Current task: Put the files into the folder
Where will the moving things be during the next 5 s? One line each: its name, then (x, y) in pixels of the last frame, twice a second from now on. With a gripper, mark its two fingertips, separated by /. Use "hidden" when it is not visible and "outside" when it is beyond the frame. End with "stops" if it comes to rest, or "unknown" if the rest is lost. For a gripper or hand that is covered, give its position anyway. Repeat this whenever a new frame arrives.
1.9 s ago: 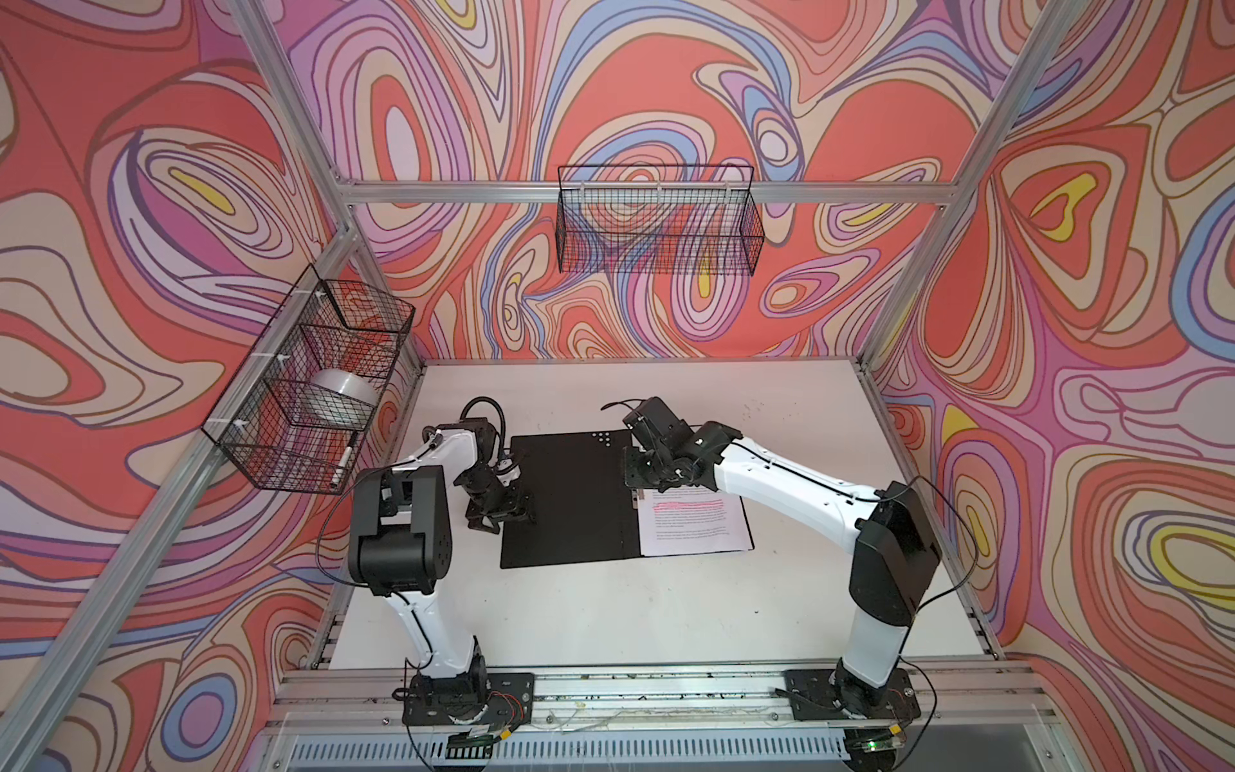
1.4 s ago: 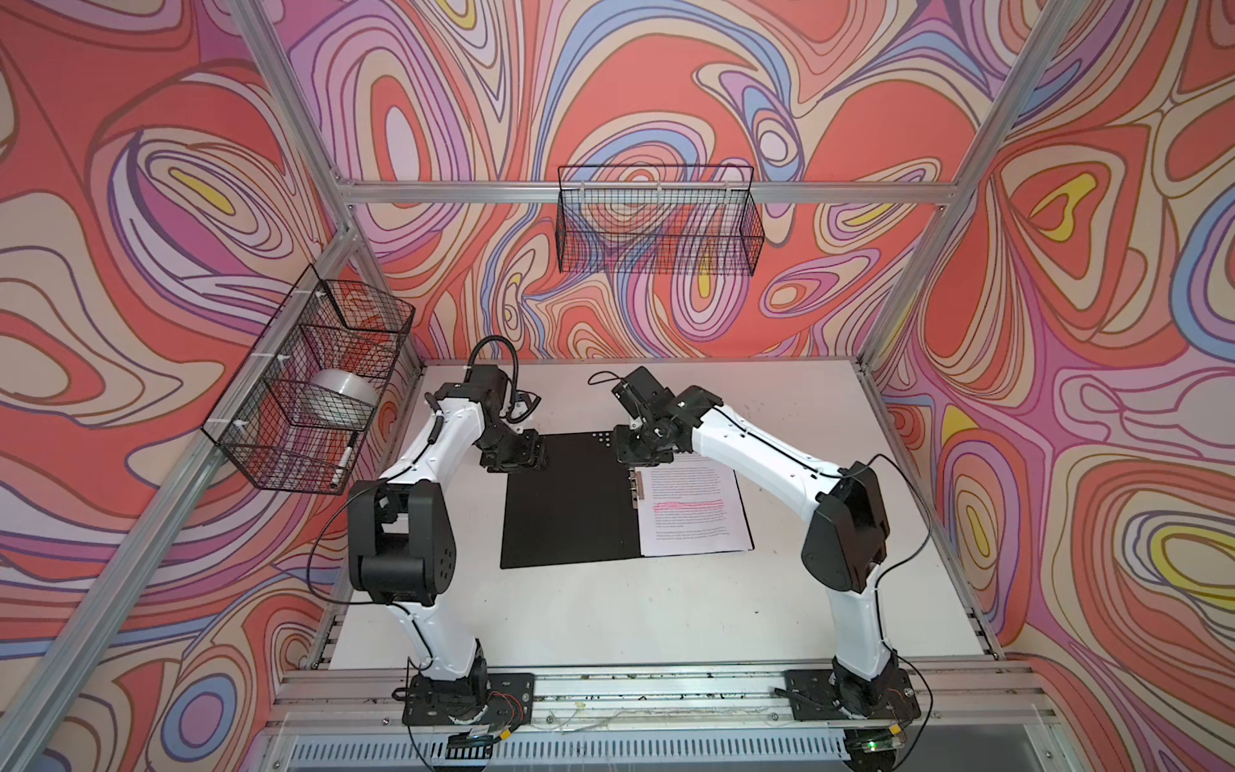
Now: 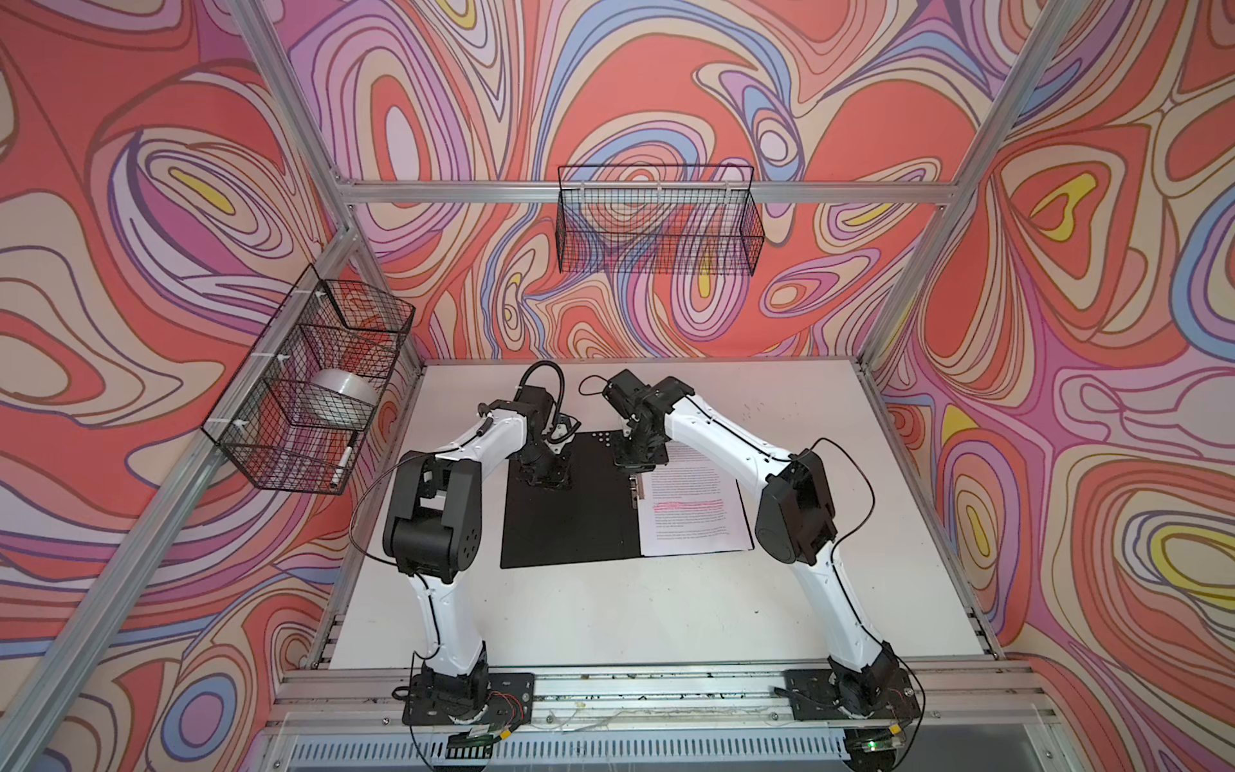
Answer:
robot's right gripper: (625, 472)/(630, 471) (628, 473)/(634, 472) (631, 478)/(636, 477) (629, 472)/(634, 472) (630, 478)/(634, 477) (632, 482)/(635, 482) (635, 492)/(638, 492) (636, 494)/(639, 494) stops

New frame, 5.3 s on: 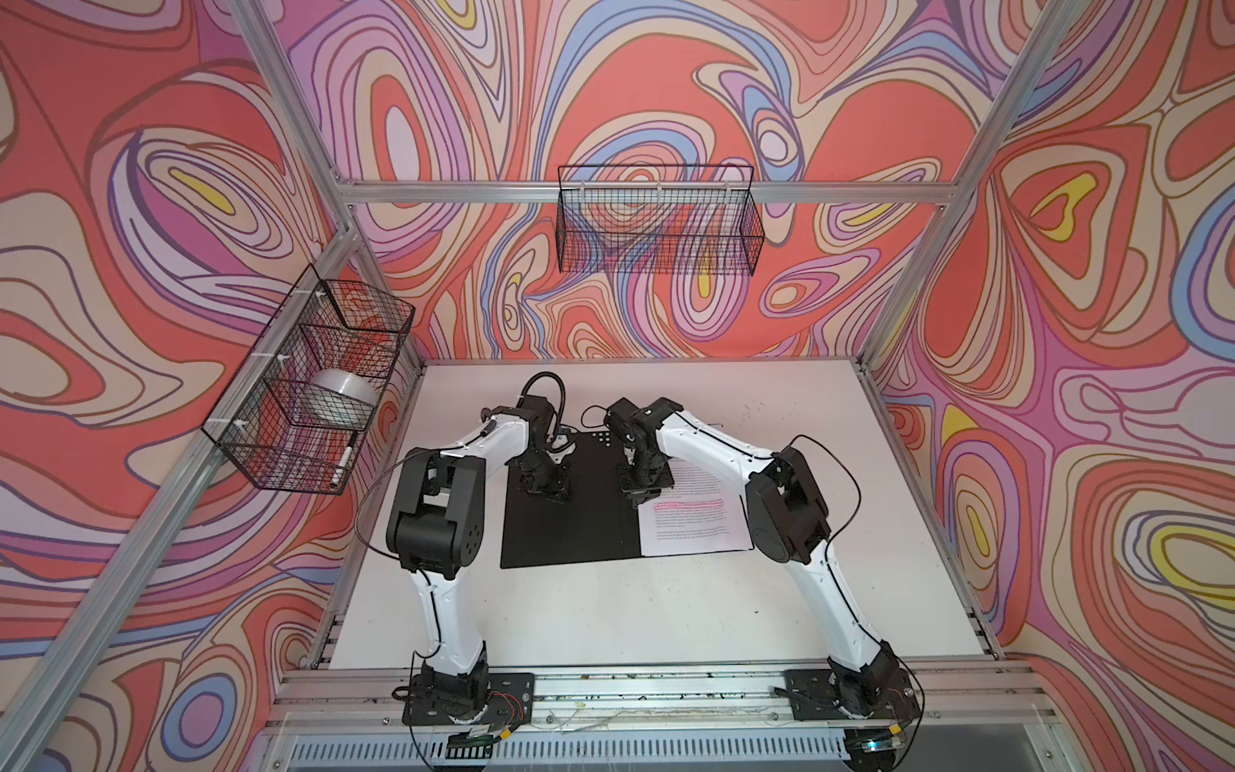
robot's left gripper: (563, 500)/(571, 501) (563, 500)/(571, 501) (563, 501)/(570, 501) (563, 502)/(570, 502) (550, 472)/(568, 475) (504, 488)/(544, 489) (491, 506)/(533, 502) (496, 513)/(536, 508) (506, 510)/(542, 502) stops
robot's right gripper: (638, 502)/(641, 502) (639, 504)/(641, 503) (638, 505)/(640, 504) (638, 504)/(640, 504) (635, 495)/(643, 494) (645, 446)/(664, 448) (732, 474)/(751, 483) (737, 469)/(754, 479) (730, 479)/(748, 489) stops

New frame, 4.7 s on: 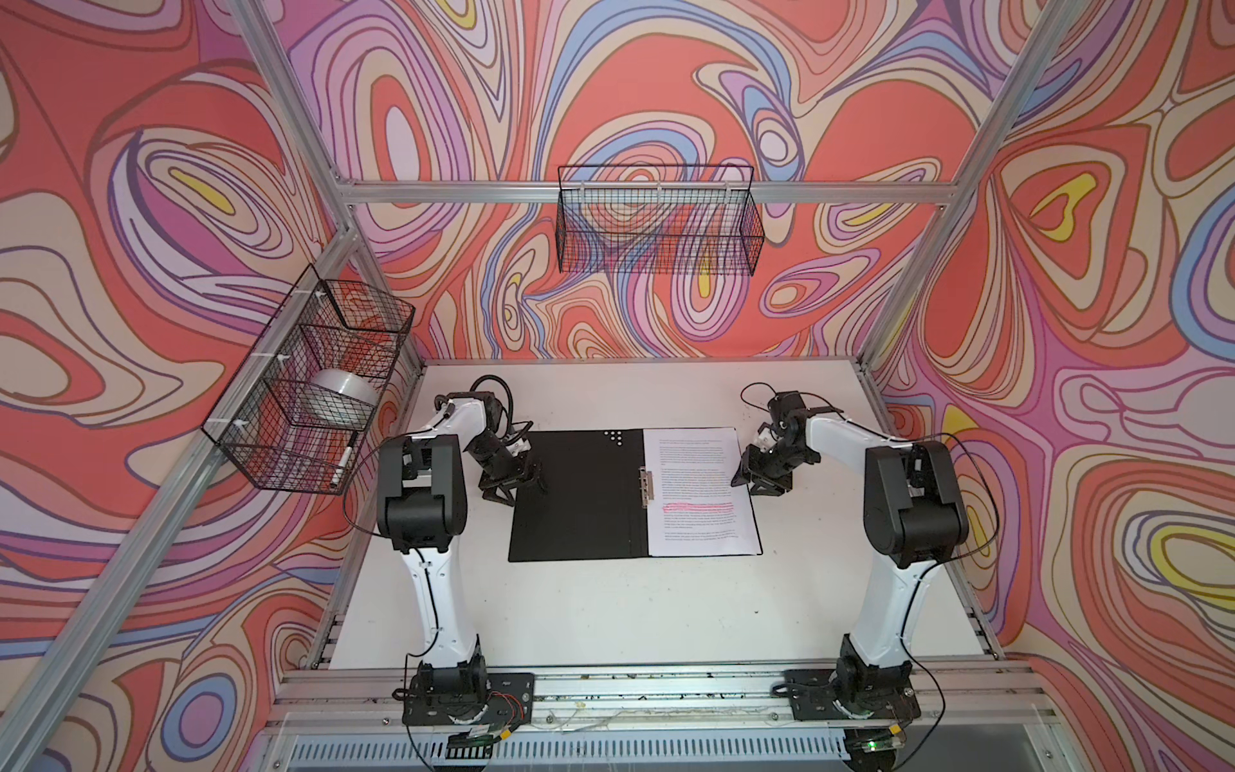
robot's left gripper: (516, 504)/(547, 495) (508, 502)/(546, 495) (516, 502)/(553, 497) (522, 503)/(555, 495) (529, 505)/(559, 496) (530, 500)/(560, 491) (533, 499)/(561, 490) (536, 494)/(563, 484) (553, 485)/(576, 474) (563, 477)/(583, 464) (564, 466)/(584, 453)

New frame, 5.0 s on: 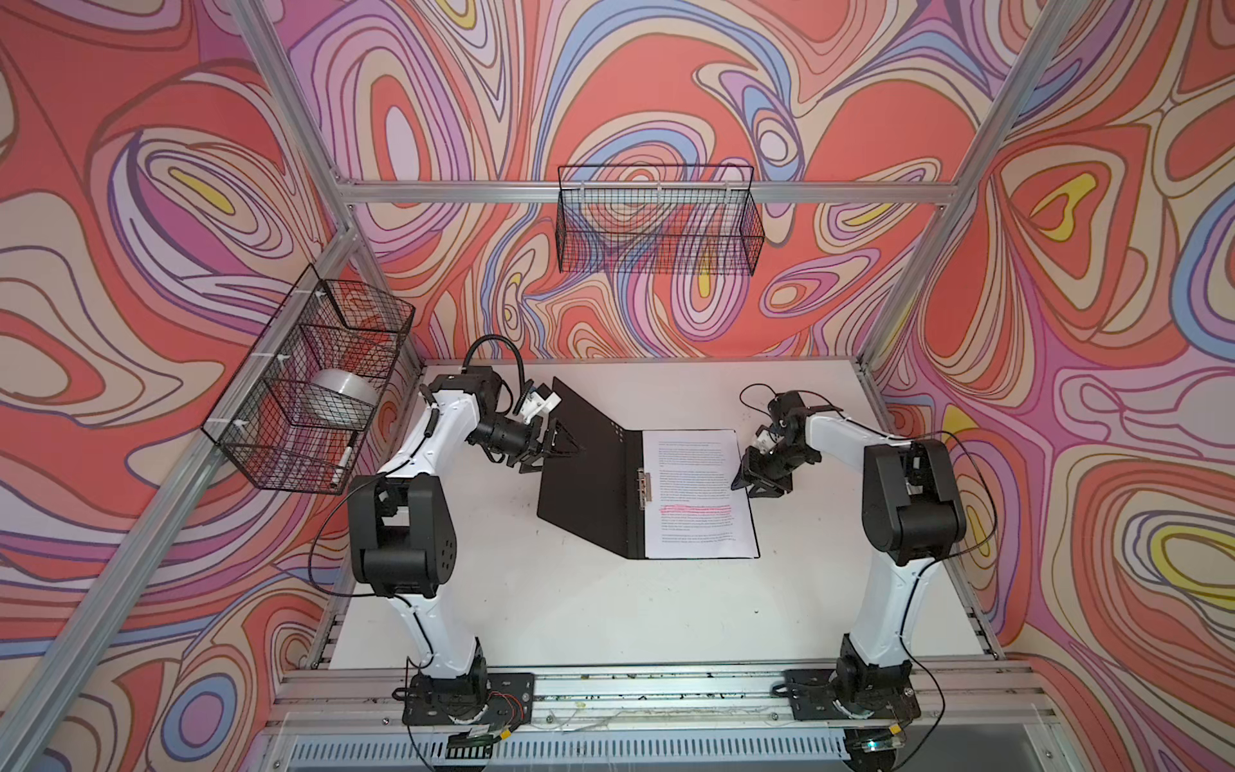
black and white clip folder: (641, 484) (649, 484) (666, 486) (683, 489) stops
robot's left gripper: (564, 466)/(584, 453) (571, 458)/(591, 446) (592, 450)/(612, 441) (621, 440)/(643, 436) (643, 438)/(666, 435) (644, 440)/(669, 437) (648, 442)/(674, 439) (668, 446)/(695, 448) (653, 447)/(683, 453) (589, 439)/(624, 442) (583, 450)/(619, 452)
robot's right gripper: (732, 488)/(748, 496) (731, 488)/(748, 496) (736, 468)/(754, 476) (729, 438)/(745, 448) (710, 427)/(719, 443) (708, 420)/(715, 436) (708, 418)/(714, 434) (705, 413)/(710, 430) (699, 423)/(705, 439) (706, 445)/(716, 457) (710, 469)/(724, 478)

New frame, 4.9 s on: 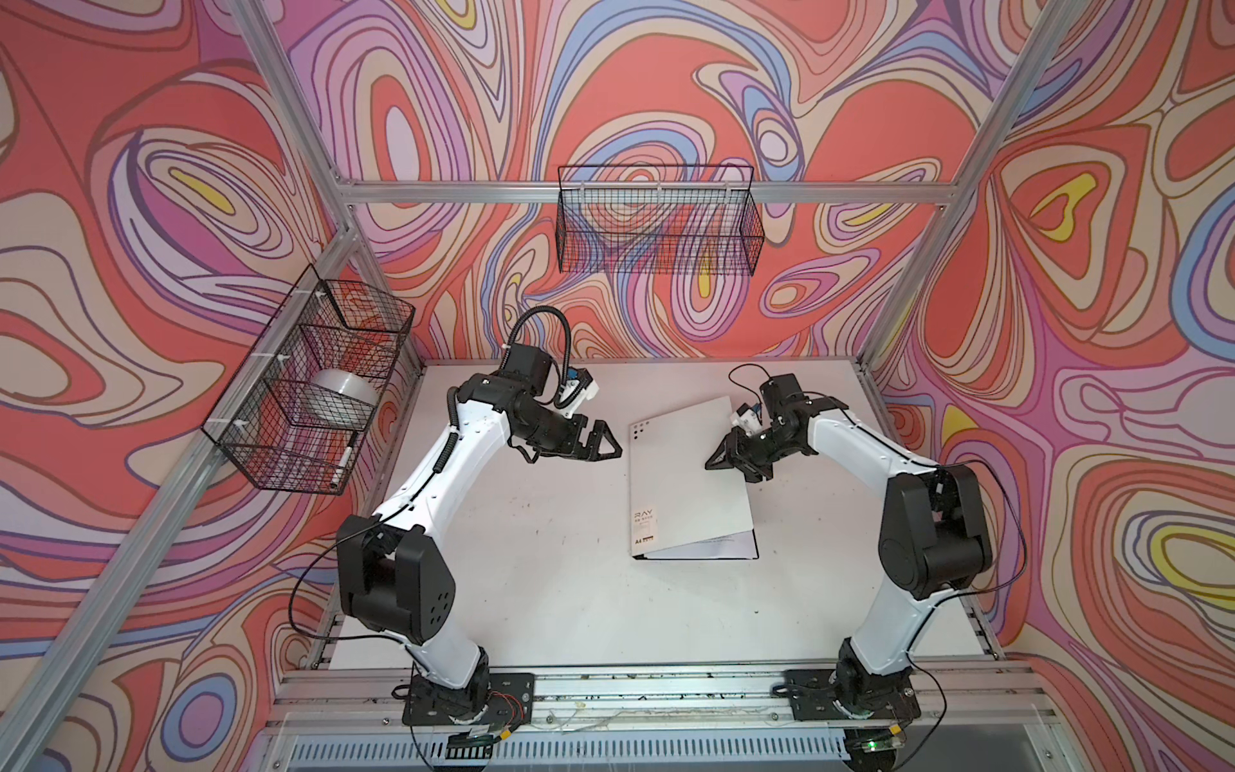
black and white clip folder: (691, 484) (691, 486) (693, 490) (693, 492) (693, 492) (677, 491) (658, 490) stops
robot's left gripper: (583, 450)/(618, 453) (585, 450)/(620, 451) (586, 464)/(622, 462) (585, 464)/(621, 459) (586, 472)/(620, 467) (583, 471)/(617, 467) (541, 470)/(582, 469) (485, 469)/(531, 471) (480, 485)/(526, 486) (478, 463)/(525, 464) (478, 463)/(525, 464)
robot's right gripper: (707, 466)/(720, 475) (721, 473)/(737, 481) (734, 476)/(752, 482) (739, 483)/(759, 489) (733, 489)/(753, 495) (720, 488)/(738, 494) (700, 483)/(719, 487) (726, 429)/(767, 434) (785, 456)/(833, 461) (786, 460)/(831, 467) (783, 444)/(827, 449)

